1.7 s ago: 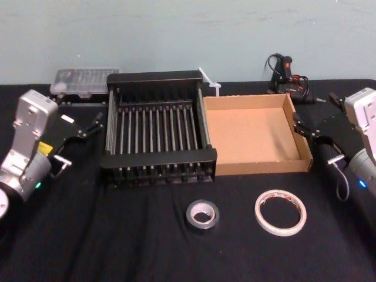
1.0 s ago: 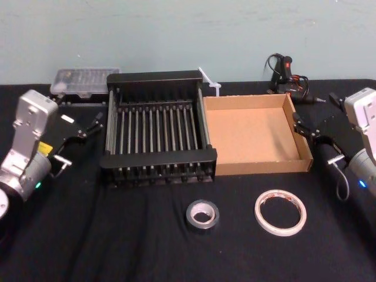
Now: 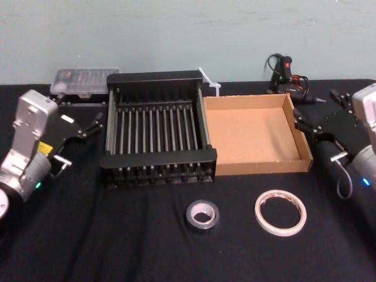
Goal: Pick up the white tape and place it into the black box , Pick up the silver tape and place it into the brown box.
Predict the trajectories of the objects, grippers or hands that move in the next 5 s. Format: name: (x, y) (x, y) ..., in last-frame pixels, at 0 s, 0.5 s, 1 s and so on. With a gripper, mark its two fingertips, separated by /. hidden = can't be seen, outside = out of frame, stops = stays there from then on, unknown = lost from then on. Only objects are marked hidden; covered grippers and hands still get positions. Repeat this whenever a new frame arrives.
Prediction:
robot's right gripper: (299, 110)/(333, 93) (304, 122)/(338, 105) (302, 153)/(333, 135) (287, 182)/(314, 162) (277, 198)/(302, 177) (274, 205)/(298, 184) (273, 208)/(296, 187) (273, 208)/(296, 187) (273, 208)/(296, 187) (277, 203)/(291, 190) (284, 199)/(288, 195)

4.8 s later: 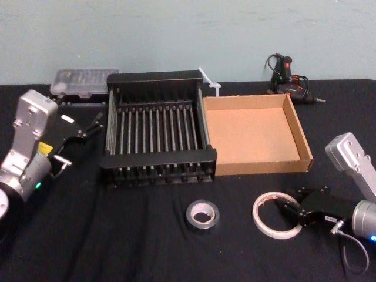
white tape roll: (278, 215) (277, 207) (275, 200) (274, 192) (261, 166) (248, 140) (232, 122) (208, 115) (192, 115) (186, 117) (179, 138)
robot's right gripper: (281, 200)/(289, 194) (285, 198)/(288, 196) (284, 197)/(287, 195) (285, 176)/(287, 174) (284, 143)/(287, 141) (270, 116)/(273, 114) (242, 105)/(244, 103) (218, 99)/(221, 96) (199, 99)/(201, 97) (193, 100)/(196, 97) (192, 101)/(197, 96)

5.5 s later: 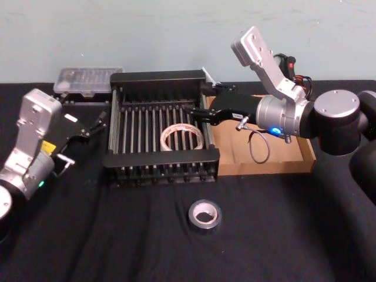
robot's right gripper: (186, 106)/(201, 91) (183, 110)/(205, 88) (191, 107)/(213, 85) (214, 124)/(236, 99) (220, 166)/(238, 139) (211, 190)/(227, 162) (207, 200)/(223, 172) (204, 207)/(219, 179) (202, 211)/(216, 183) (200, 214)/(214, 185) (200, 215)/(214, 187)

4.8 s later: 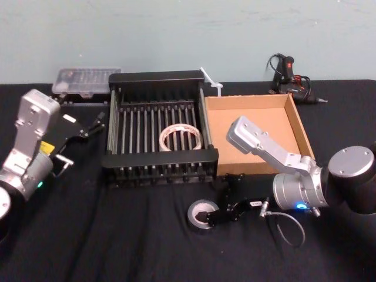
silver tape roll: (204, 217) (205, 217) (205, 217) (206, 216) (207, 214) (210, 211) (227, 192) (247, 165) (256, 147) (260, 135) (259, 138)
robot's right gripper: (200, 214)/(214, 186) (200, 215)/(214, 186) (200, 213)/(213, 188) (204, 205)/(210, 194) (207, 202)/(209, 197) (207, 199)/(210, 194) (224, 181)/(227, 177) (251, 152)/(255, 148) (263, 132)/(267, 129) (268, 125)/(272, 122) (268, 125)/(272, 123)

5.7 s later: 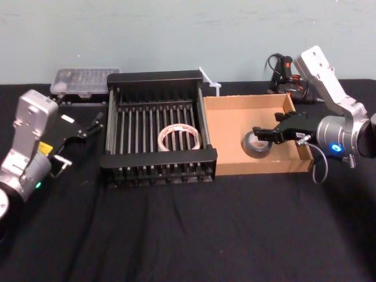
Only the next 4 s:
robot's right gripper: (258, 130)/(278, 118) (256, 131)/(281, 117) (256, 131)/(282, 116) (276, 102)/(308, 88) (293, 98)/(329, 86) stops

